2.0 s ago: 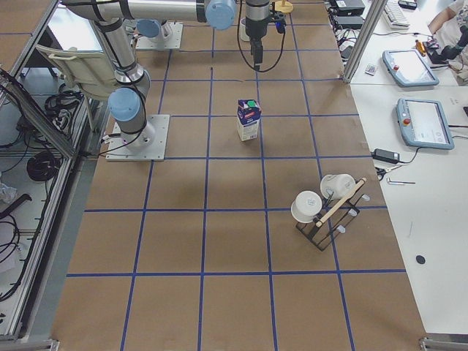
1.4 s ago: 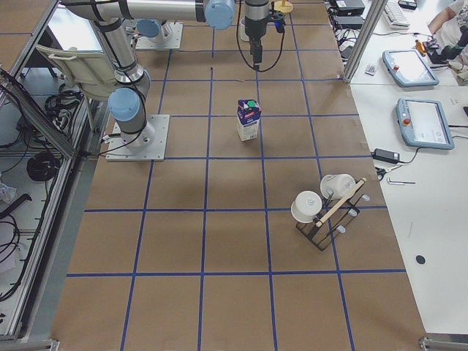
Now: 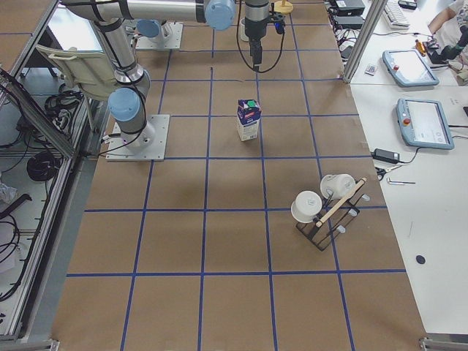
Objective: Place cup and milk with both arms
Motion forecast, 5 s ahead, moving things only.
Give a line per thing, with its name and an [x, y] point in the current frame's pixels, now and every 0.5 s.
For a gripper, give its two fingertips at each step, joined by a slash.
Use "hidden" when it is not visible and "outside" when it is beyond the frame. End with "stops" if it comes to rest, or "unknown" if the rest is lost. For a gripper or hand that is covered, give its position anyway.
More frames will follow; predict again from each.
right gripper: [257, 67]/[256, 62] [259, 72]/[257, 68] [260, 78]/[259, 73] [260, 88]/[257, 82] [259, 99]/[256, 91] [258, 108]/[254, 99] [256, 112]/[252, 102] [255, 112]/[251, 103] [255, 111]/[252, 102] [256, 109]/[253, 103] [259, 106]/[257, 101]
left gripper: outside outside outside outside outside outside [241, 23]/[243, 20] [243, 25]/[244, 21] [244, 26]/[246, 23] [246, 25]/[247, 22] [254, 33]/[256, 30]

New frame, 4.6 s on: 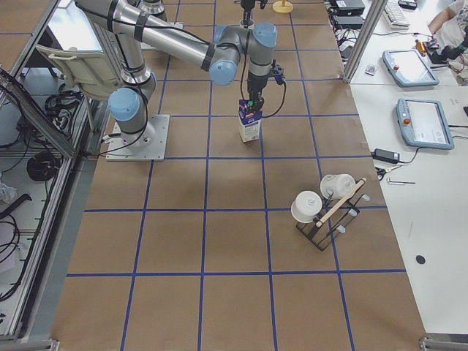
blue and white milk carton: [250, 121] [254, 119] [258, 117] [260, 116] [262, 113] [266, 110] [271, 103] [280, 89] [280, 84] [280, 80] [281, 78]
white cup: [248, 28] hidden hidden [279, 69] [279, 70] [280, 72] [280, 73] [279, 72] hidden hidden hidden
right gripper: [256, 108]/[254, 103] [260, 106]/[258, 101] [263, 103]/[261, 98] [264, 102]/[262, 97] [267, 100]/[265, 95] [270, 97]/[269, 92] [275, 90]/[274, 85] [282, 75]/[282, 70] [282, 70]/[282, 66] [283, 67]/[283, 62] [285, 65]/[285, 60]
left gripper: [246, 25]/[247, 22] [256, 35]/[257, 32] [266, 45]/[266, 43] [274, 59]/[275, 56] [278, 65]/[279, 63] [279, 67]/[280, 64] [280, 69]/[280, 65] [278, 66]/[279, 62] [274, 53]/[275, 49] [272, 45]/[273, 41] outside

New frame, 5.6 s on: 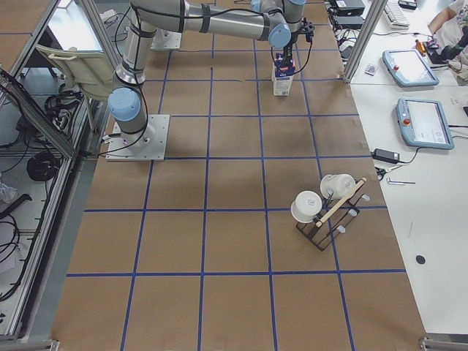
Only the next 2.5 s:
right gripper: [287, 63]/[287, 58] [284, 59]/[284, 54] [277, 58]/[278, 53] [264, 62]/[265, 57] [258, 61]/[259, 56] [257, 59]/[258, 53]

